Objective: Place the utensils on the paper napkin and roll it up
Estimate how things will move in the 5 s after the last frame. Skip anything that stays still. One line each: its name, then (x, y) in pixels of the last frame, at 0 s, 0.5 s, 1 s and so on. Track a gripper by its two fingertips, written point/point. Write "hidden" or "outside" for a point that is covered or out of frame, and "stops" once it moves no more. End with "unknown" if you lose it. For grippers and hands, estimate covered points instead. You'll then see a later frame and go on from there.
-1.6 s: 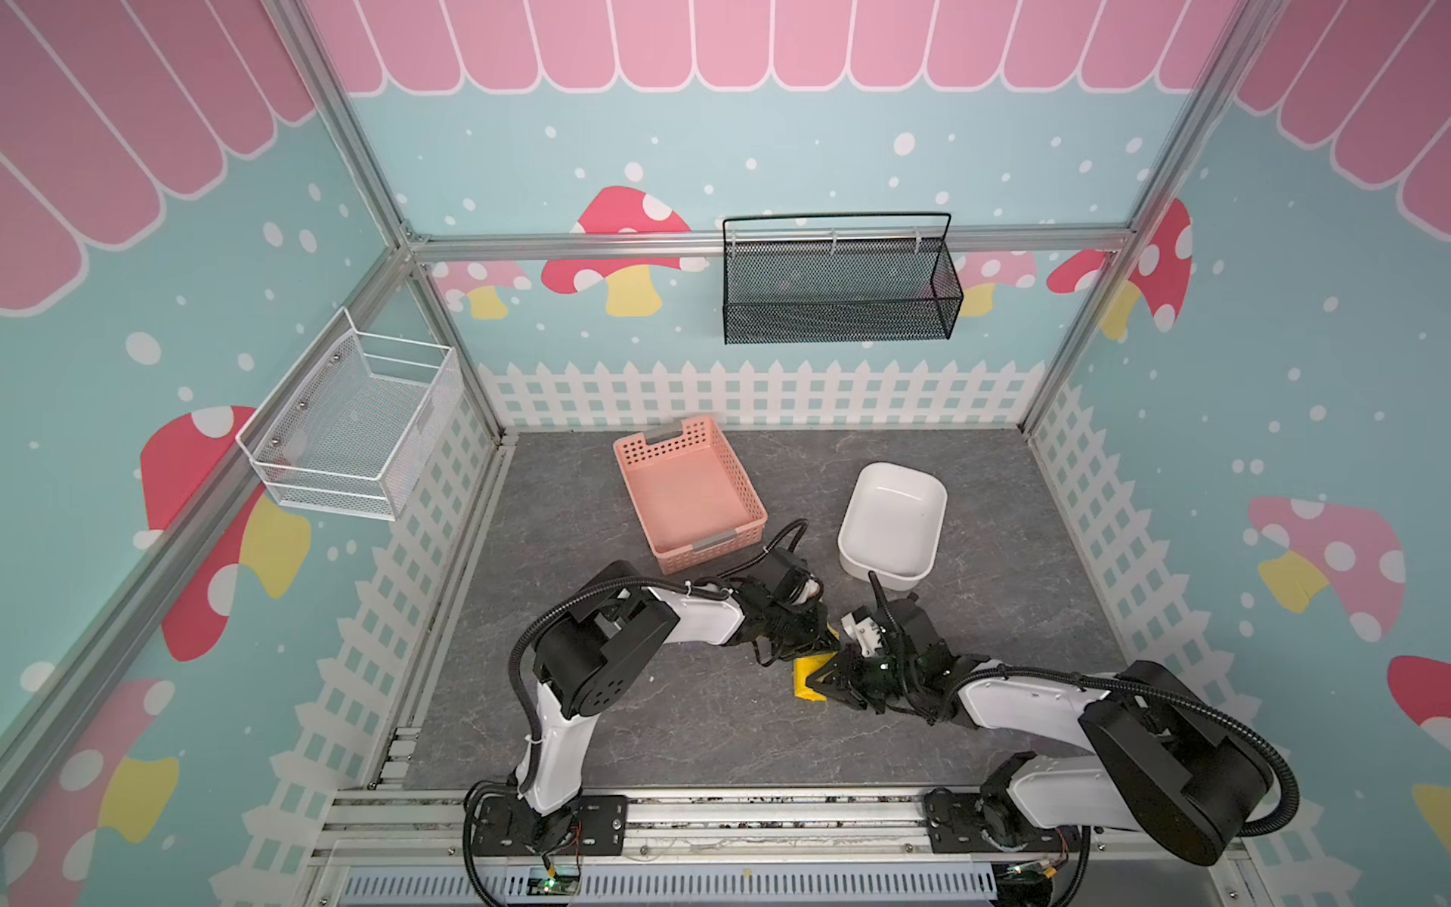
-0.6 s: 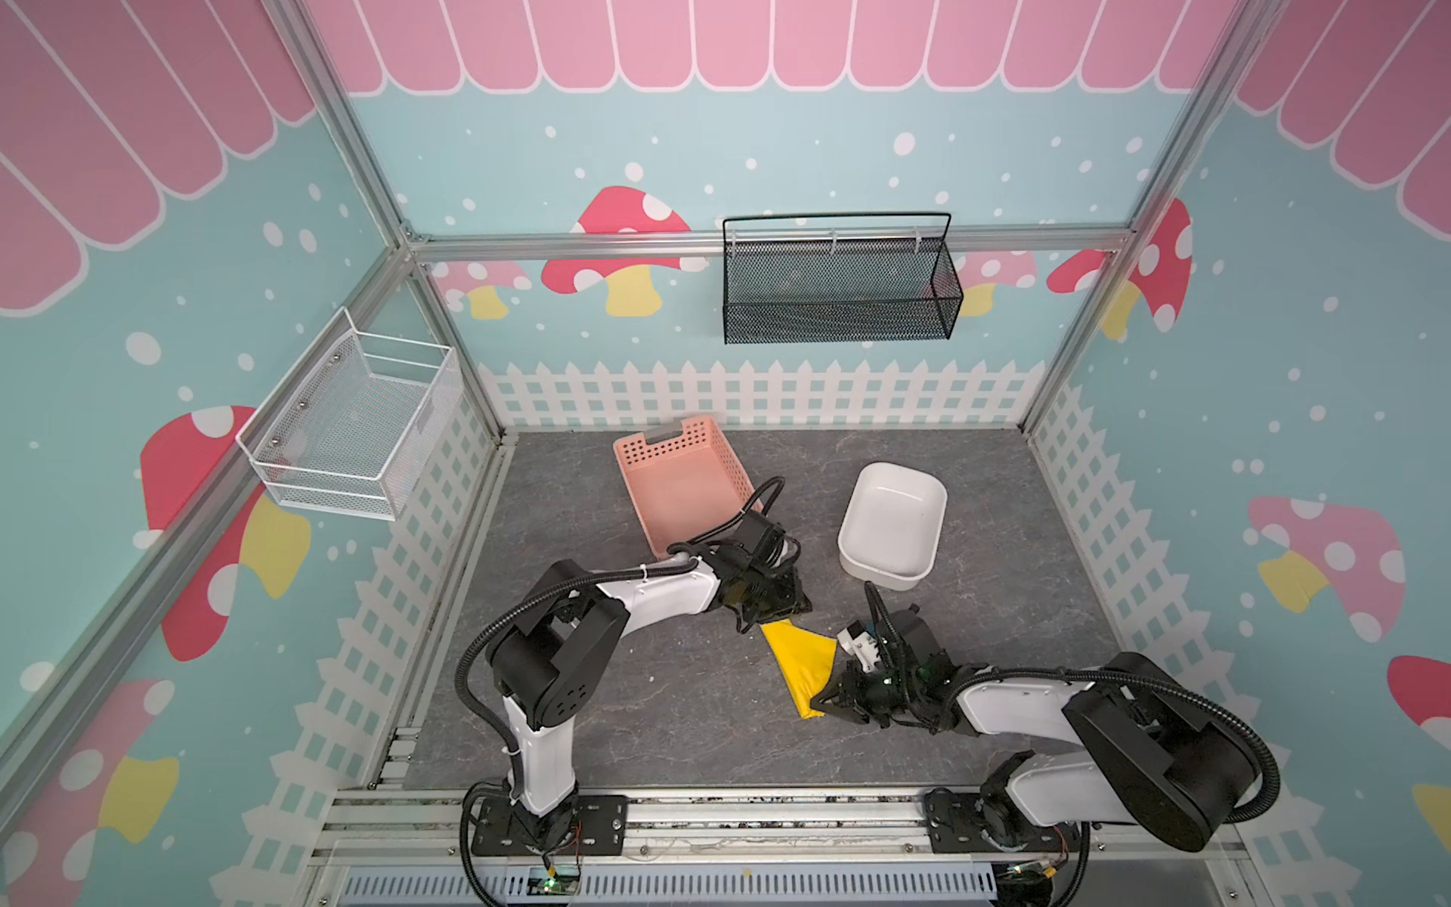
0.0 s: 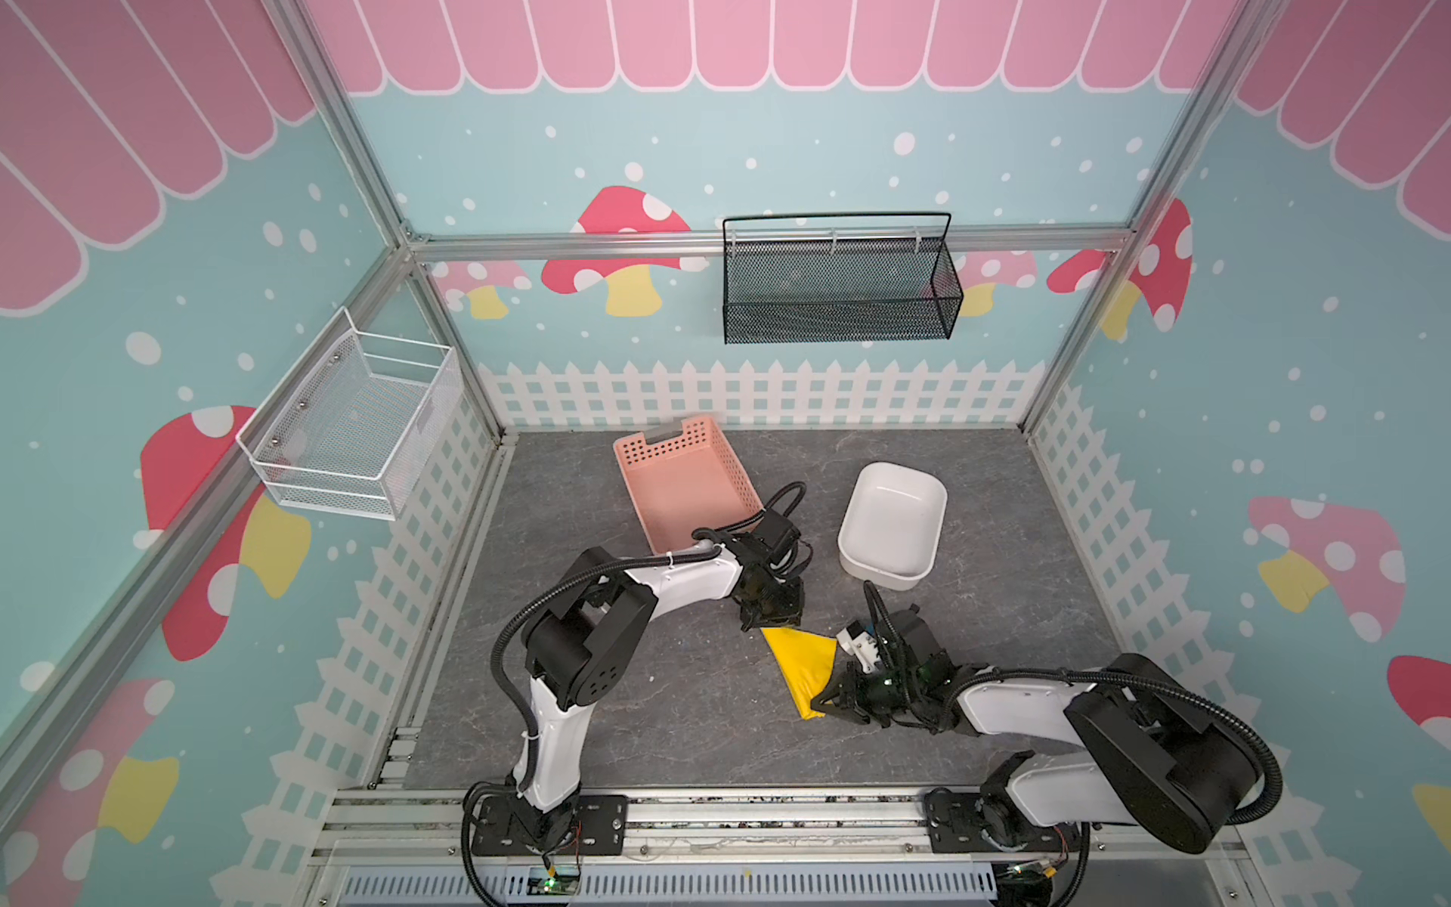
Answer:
robot's left gripper: (795, 623)/(799, 623) (793, 627)/(796, 626) (791, 624)/(797, 623) (808, 625)/(817, 626) (794, 656)/(800, 656) (801, 656)/(806, 656) (802, 655)/(807, 656) (802, 655)/(807, 656) (801, 651)/(810, 652) (808, 638)/(815, 638) (798, 652)/(804, 653)
robot's right gripper: (813, 707)/(814, 708) (820, 710)/(821, 710) (821, 711)/(822, 712) (821, 712)/(822, 712) (821, 712)/(821, 712) (822, 708)/(826, 710) (826, 673)/(832, 675) (818, 679)/(823, 680) (823, 688)/(827, 689) stops

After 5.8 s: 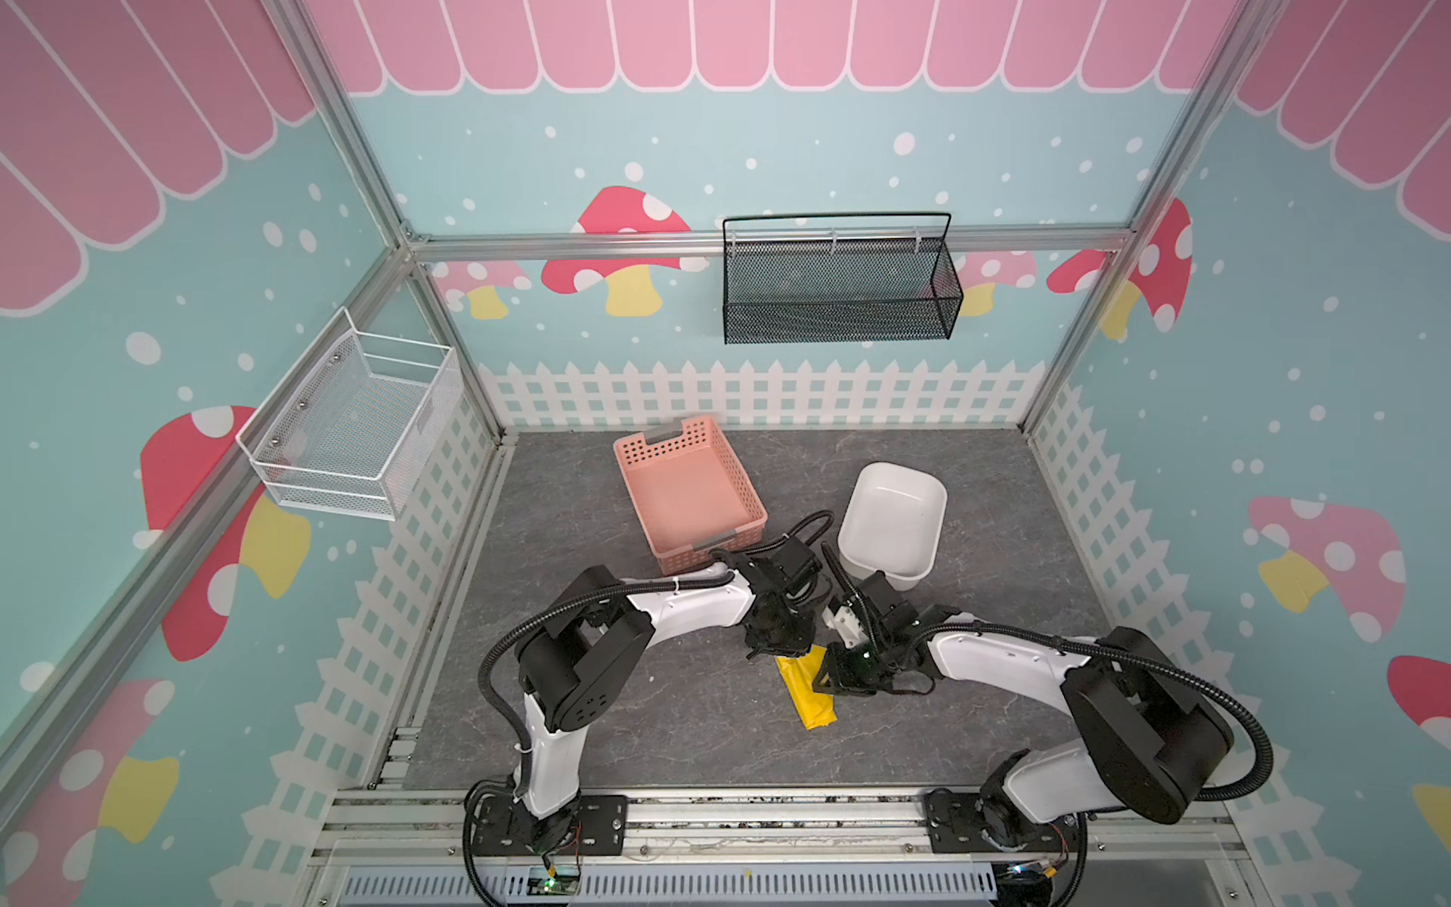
robot's left gripper: (798, 652)/(803, 653) (798, 652)/(804, 652) (799, 651)/(805, 652) (797, 631)/(806, 632) (768, 643)/(785, 642) (774, 680)/(797, 673) (792, 679)/(812, 670) stops

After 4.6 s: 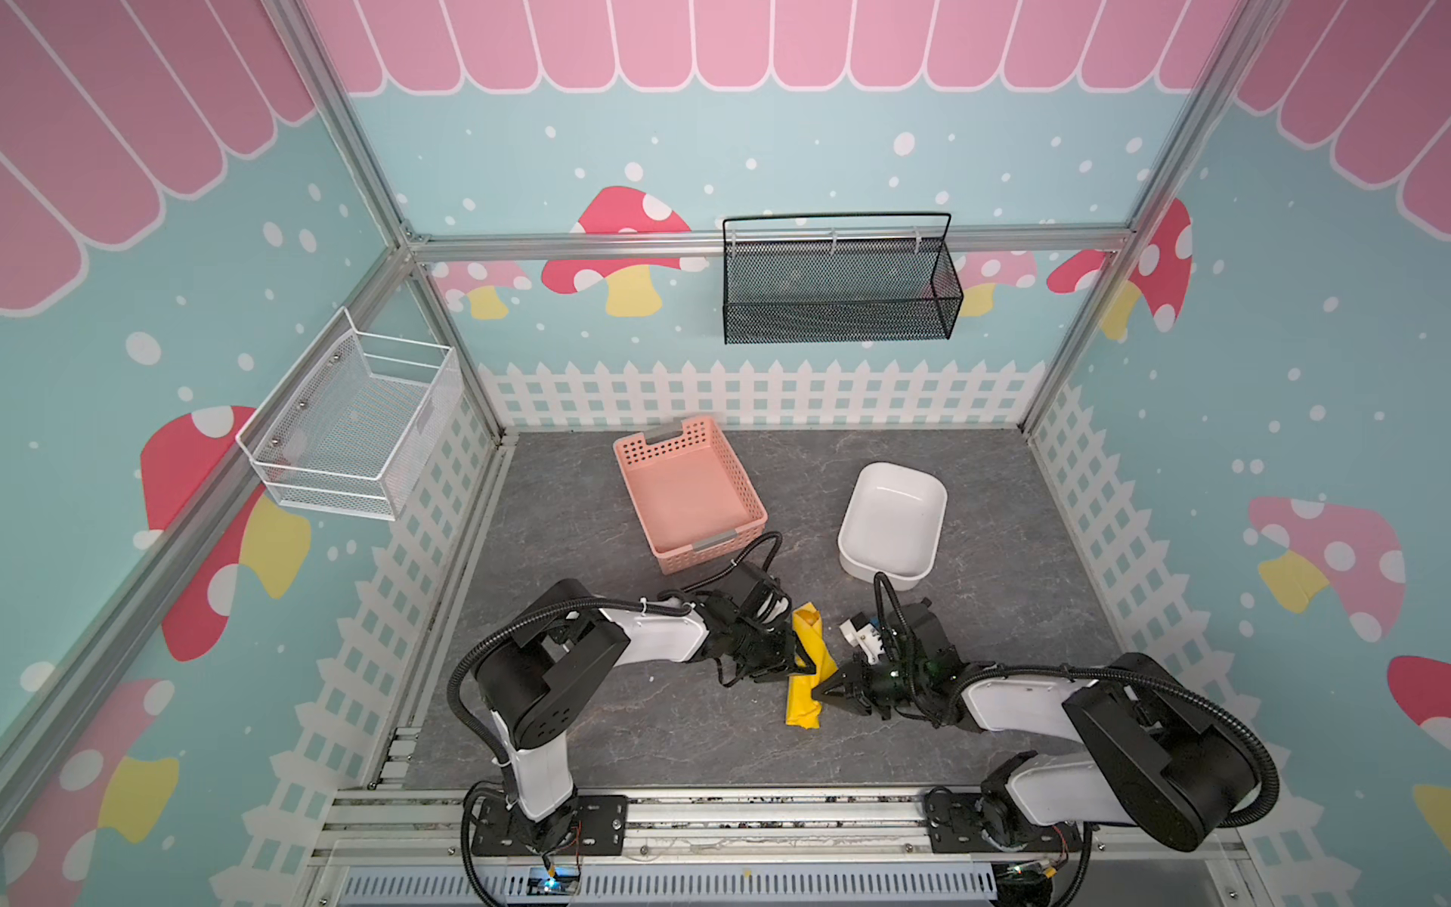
yellow paper napkin with utensils inside: (809, 667) (807, 667) (809, 669) (809, 669) (803, 651) (798, 591) (795, 519) (791, 447) (795, 439) stops
robot's left gripper: (797, 677)/(814, 672) (797, 685)/(813, 676) (806, 689)/(820, 677) (808, 686)/(815, 680) (798, 669)/(803, 665) (795, 611)/(800, 609) (781, 499)/(784, 500) (786, 463)/(789, 464) (791, 462)/(794, 463) (792, 457)/(795, 458) (781, 444)/(794, 448)
robot's right gripper: (813, 696)/(814, 696) (809, 692)/(810, 693) (809, 695)/(810, 695) (812, 698)/(813, 699) (814, 683)/(820, 689) (822, 625)/(829, 629) (827, 558)/(836, 546) (807, 533)/(807, 513) (791, 513)/(788, 504) stops

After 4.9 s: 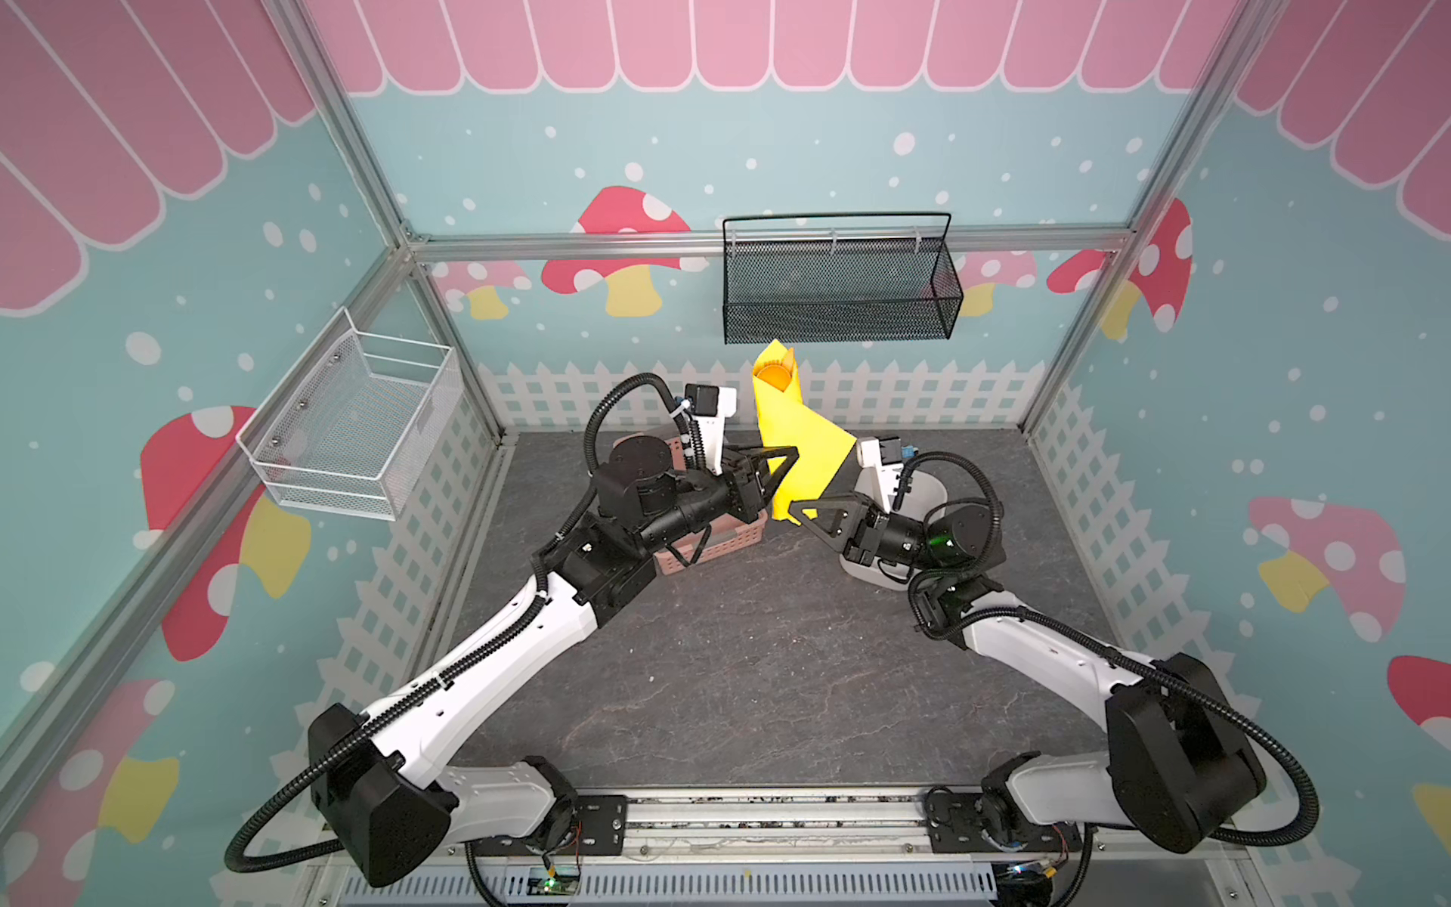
robot's left gripper: (784, 448)/(796, 452) (778, 438)/(796, 449) (792, 455)/(805, 471) (797, 460)/(803, 469) (798, 441)/(809, 457) (806, 431)/(814, 442) (807, 425)/(814, 435) (803, 420)/(810, 427) (805, 422)/(807, 424) (794, 418)/(796, 420) (790, 426)/(792, 428)
robot's right gripper: (791, 507)/(790, 505) (796, 503)/(795, 502) (800, 504)/(799, 501) (801, 505)/(799, 502) (801, 509)/(799, 506) (798, 510)/(797, 508) (797, 510)/(796, 508) (797, 510)/(795, 508) (795, 508)/(793, 505) (816, 499)/(819, 486) (817, 476)/(821, 461)

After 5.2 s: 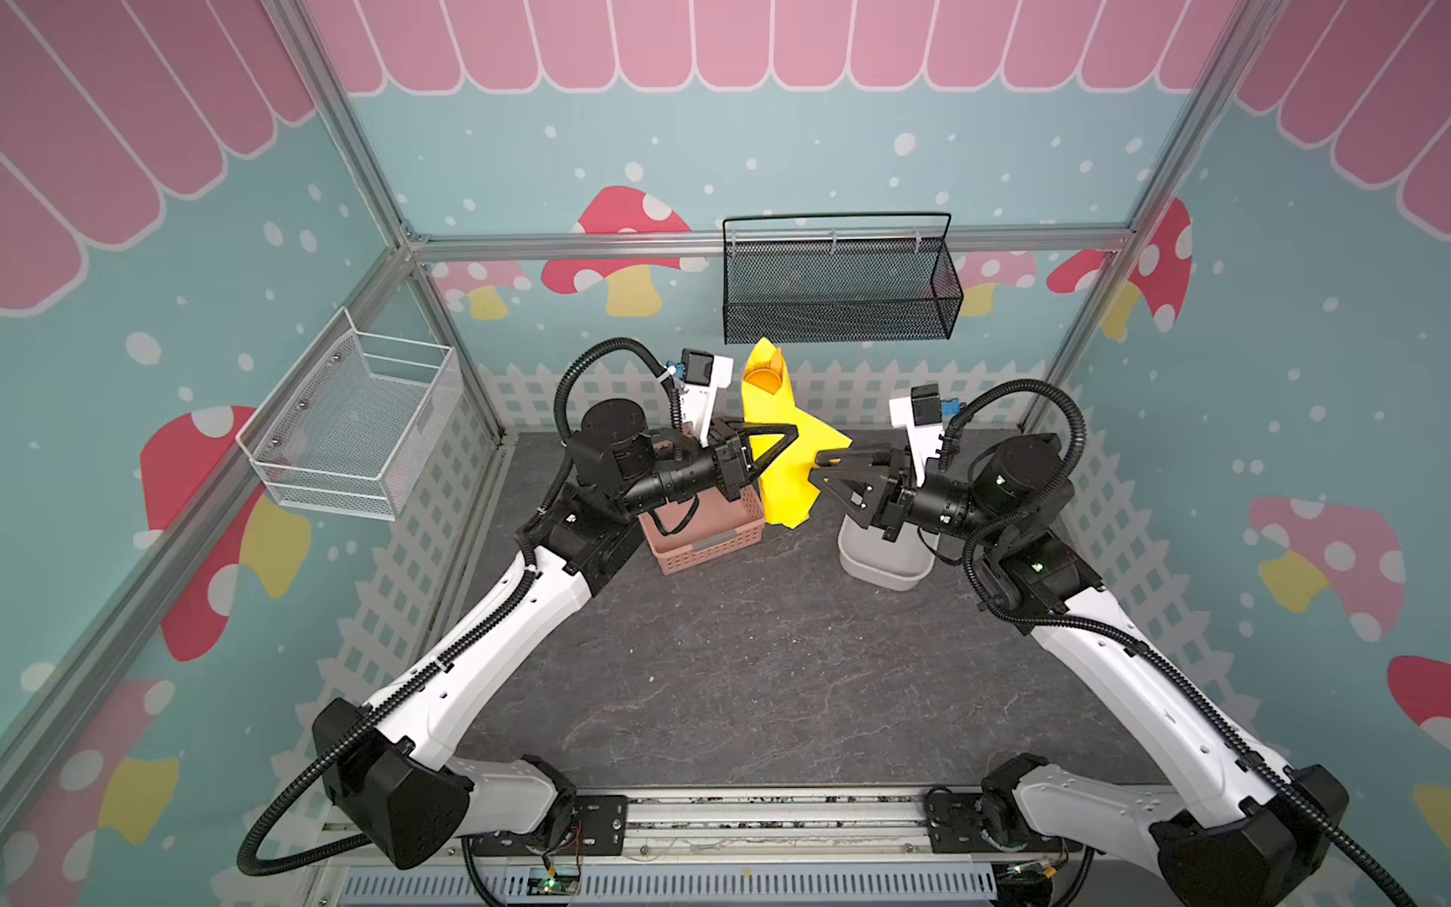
robot's right gripper: (810, 474)/(815, 459) (807, 473)/(814, 457) (802, 480)/(807, 464) (807, 481)/(809, 477) (807, 490)/(808, 488) (841, 483)/(845, 479) (814, 462)/(822, 447) (801, 470)/(810, 453) (800, 472)/(806, 454) (796, 479)/(801, 464) (798, 485)/(801, 472)

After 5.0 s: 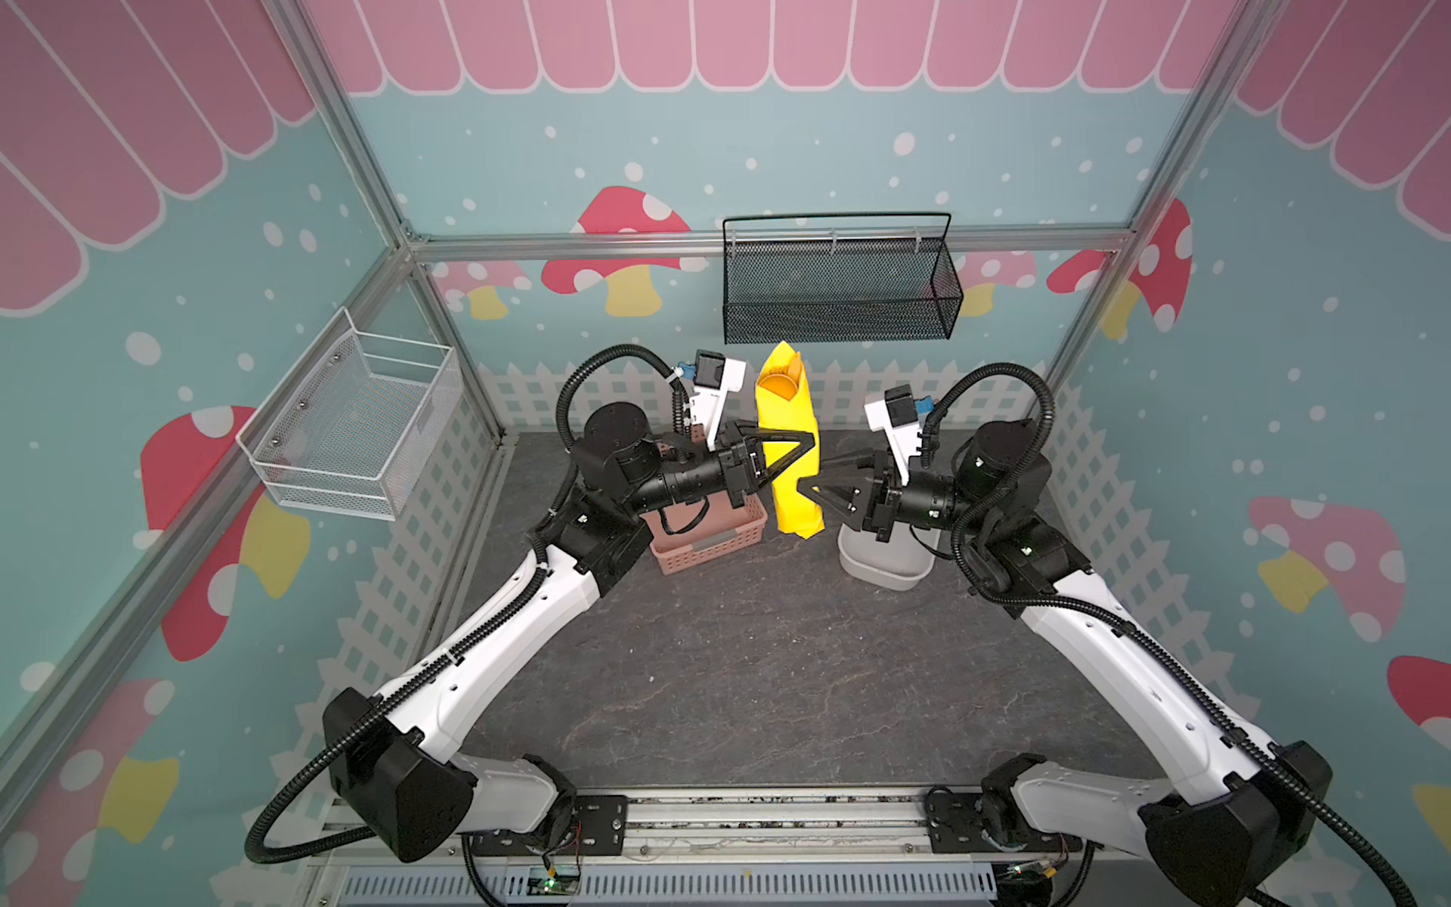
robot's left gripper: (811, 438)/(812, 440) (814, 439)/(815, 441) (815, 439)/(816, 442) (811, 437)/(816, 446) (792, 431)/(807, 454) (828, 450)/(834, 472) (828, 454)/(831, 464) stops

